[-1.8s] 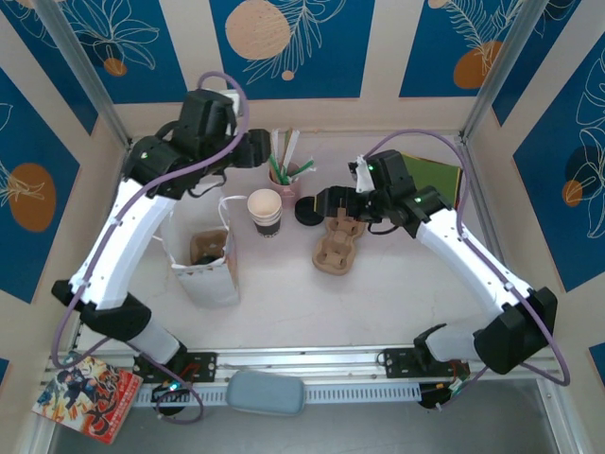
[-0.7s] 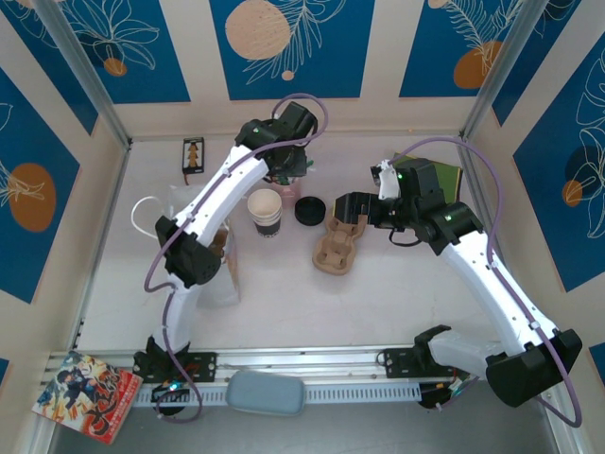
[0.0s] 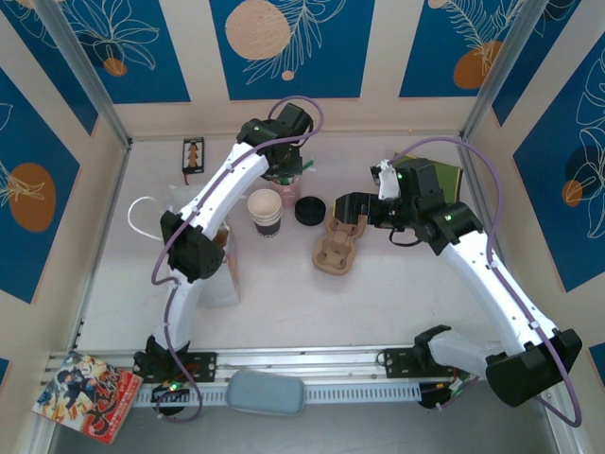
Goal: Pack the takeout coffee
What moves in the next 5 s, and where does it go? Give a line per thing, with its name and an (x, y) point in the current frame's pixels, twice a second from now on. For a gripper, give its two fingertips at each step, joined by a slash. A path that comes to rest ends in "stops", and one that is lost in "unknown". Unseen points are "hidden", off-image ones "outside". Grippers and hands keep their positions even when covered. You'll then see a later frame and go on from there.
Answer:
green wrapped straw: (280, 174) (280, 172) (250, 166) (220, 160) (190, 154) (169, 193) (196, 208) (217, 220) hidden hidden hidden
robot's left gripper: (280, 170)/(284, 170) (281, 166)/(281, 166) (267, 150)/(267, 150) (236, 130)/(236, 130) (174, 158)/(174, 158) (153, 191)/(153, 191) (179, 197)/(179, 197) (203, 205)/(204, 205) (195, 208)/(216, 203) (192, 175)/(231, 165) (230, 154)/(264, 148)
robot's right gripper: (337, 208)/(366, 210) (337, 208)/(366, 210) (335, 207)/(363, 209) (320, 211)/(348, 211) (298, 207)/(326, 205) (288, 209)/(316, 207) (287, 210)/(315, 208) (296, 207)/(323, 205) (302, 205)/(331, 205) (323, 185)/(355, 190) (368, 169)/(397, 178)

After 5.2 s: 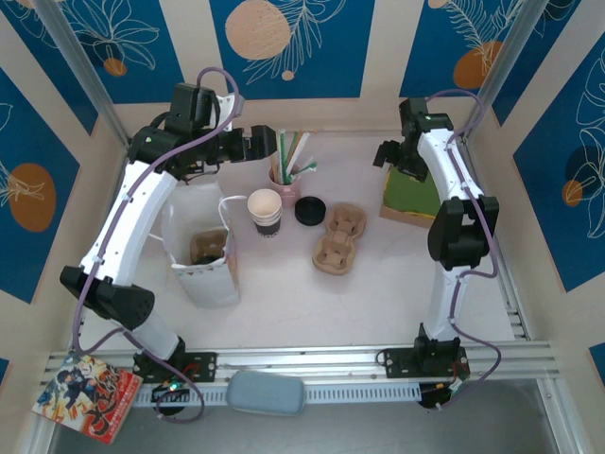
green napkin: (423, 184) (423, 184) (421, 185) (420, 184) (419, 182) (413, 178) (380, 157) (331, 143) (279, 144) (215, 139) (178, 158)
robot's left gripper: (241, 149)/(273, 144) (249, 147)/(279, 143) (249, 147)/(279, 143) (249, 150)/(279, 146) (249, 150)/(279, 146) (248, 152)/(279, 148) (233, 150)/(266, 147) (203, 151)/(241, 145) (162, 166)/(205, 156) (126, 179)/(172, 167) (108, 187)/(156, 176)
robot's right gripper: (383, 168)/(412, 177) (408, 180)/(436, 188) (405, 188)/(433, 195) (409, 192)/(425, 195) (417, 187)/(423, 188) (419, 183)/(419, 184) (385, 163)/(386, 163) (338, 150)/(338, 151) (287, 152)/(287, 153) (226, 148)/(226, 148) (186, 167)/(187, 167)

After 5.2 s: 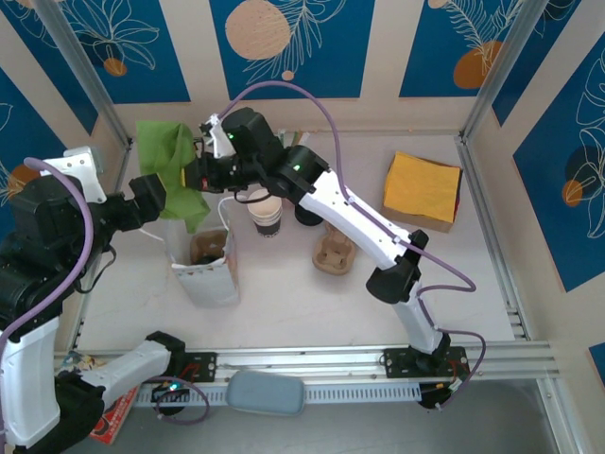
green napkin: (170, 172) (187, 200) (189, 208) (191, 215) (192, 230) (195, 233) (197, 235) stops
robot's left gripper: (105, 187)/(153, 176) (104, 187)/(153, 177) (104, 187)/(153, 177) (106, 189)/(156, 179) (106, 189)/(156, 179) (108, 189)/(157, 179) (115, 189)/(163, 180) (140, 163)/(186, 156) (121, 160)/(160, 145) (109, 211)/(141, 191) (135, 243)/(166, 228)
robot's right gripper: (183, 180)/(184, 180) (199, 210)/(199, 210) (197, 214)/(198, 214) (201, 218)/(202, 219) (196, 218)/(210, 222) (192, 210)/(207, 213) (193, 198)/(211, 198) (250, 170)/(271, 169) (327, 164)/(356, 171) (388, 185)/(421, 198) (402, 204)/(435, 212)

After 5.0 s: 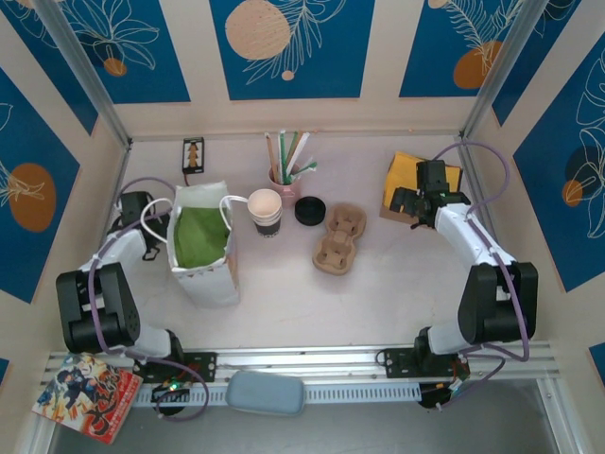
green napkin: (200, 236) (208, 236) (209, 236) (209, 236) (209, 236) (209, 236) (214, 237) (220, 238) (228, 239) (238, 240) (248, 241)
white paper bag: (204, 244) (210, 244) (211, 244) (211, 244) (211, 244) (211, 244) (216, 244) (221, 245) (229, 245) (239, 246) (248, 247)
stack of paper cups: (266, 212) (266, 212) (266, 212) (266, 212) (266, 212) (266, 212) (266, 212) (266, 212) (268, 211) (273, 210) (278, 209)
robot's left gripper: (134, 244)/(164, 229) (143, 233)/(174, 220) (150, 233)/(180, 221) (150, 233)/(180, 221) (148, 232)/(178, 219) (149, 233)/(179, 221) (149, 233)/(180, 221) (154, 229)/(185, 218) (158, 222)/(189, 213) (167, 214)/(199, 210) (179, 217)/(211, 218)
robot's right gripper: (402, 203)/(435, 212) (398, 211)/(432, 215) (382, 209)/(415, 210) (309, 192)/(329, 194) (245, 216)/(260, 217) (235, 219)/(244, 219) (242, 218)/(245, 218) (249, 217)/(249, 217) (257, 216)/(258, 216) (268, 217)/(268, 217) (273, 218)/(273, 218)

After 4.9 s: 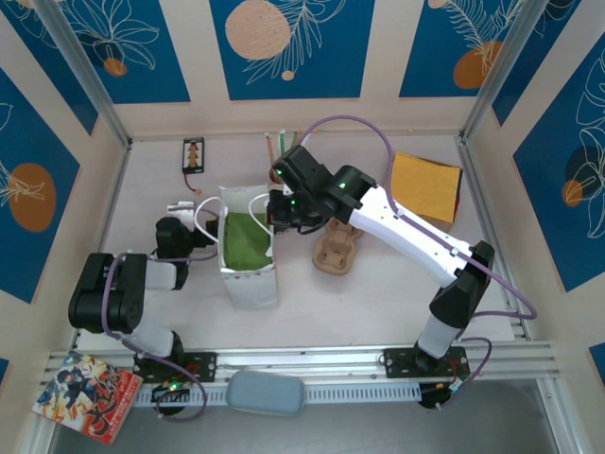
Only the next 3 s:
robot's right gripper: (272, 218)/(273, 218) (267, 219)/(280, 220) (289, 232)/(316, 230) (358, 233)/(394, 229) (388, 220)/(421, 221) (381, 214)/(411, 212) (381, 213)/(411, 211)

